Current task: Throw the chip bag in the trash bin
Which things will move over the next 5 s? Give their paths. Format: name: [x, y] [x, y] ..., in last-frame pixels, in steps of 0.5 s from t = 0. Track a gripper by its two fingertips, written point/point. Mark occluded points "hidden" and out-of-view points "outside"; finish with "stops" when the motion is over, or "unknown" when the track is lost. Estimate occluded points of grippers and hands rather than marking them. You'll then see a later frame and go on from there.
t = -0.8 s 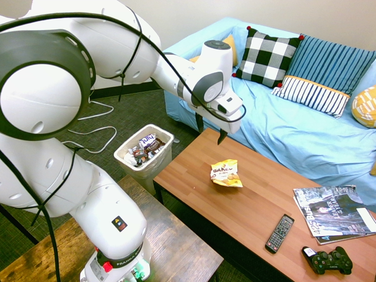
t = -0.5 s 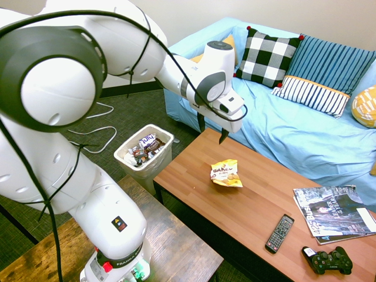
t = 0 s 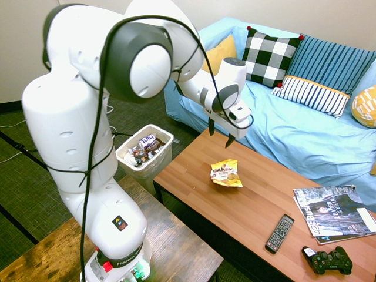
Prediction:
yellow chip bag: [226, 173] [226, 173] [226, 173] [226, 173] [226, 173] [225, 174] [224, 172] [226, 167] [215, 129] [172, 107] [149, 115]
gripper: [228, 146]/[215, 135] [225, 162]/[215, 149] [228, 172]/[220, 160] [232, 175]/[226, 162] [232, 175]/[226, 162] [231, 172]/[227, 163] [229, 170]/[228, 167] [232, 166]/[232, 166] [224, 127]/[224, 127] [177, 103]/[177, 103] [153, 110]/[153, 110]

